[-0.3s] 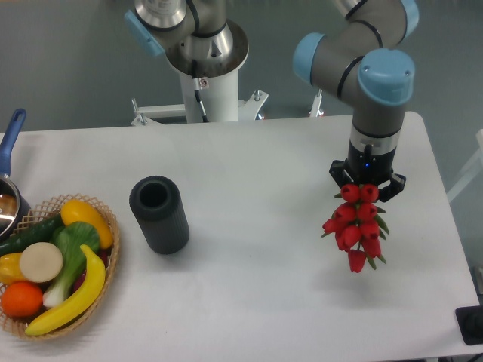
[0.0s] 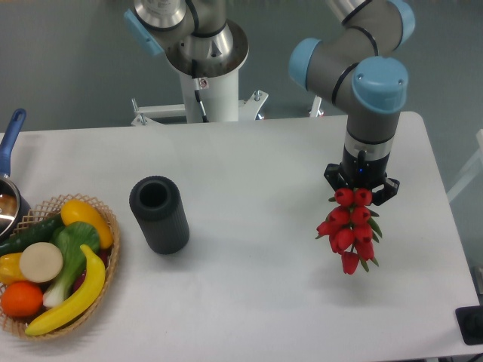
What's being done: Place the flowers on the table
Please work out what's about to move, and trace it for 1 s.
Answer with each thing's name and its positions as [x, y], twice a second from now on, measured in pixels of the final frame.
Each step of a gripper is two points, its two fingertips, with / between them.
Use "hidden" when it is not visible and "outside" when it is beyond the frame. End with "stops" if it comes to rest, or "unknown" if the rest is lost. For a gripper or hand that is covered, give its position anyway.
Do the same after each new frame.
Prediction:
red tulip bouquet: [352, 222] [341, 226] [325, 235]
robot gripper: [350, 204]/[359, 206] [340, 209]/[349, 210] [325, 209]/[350, 217]

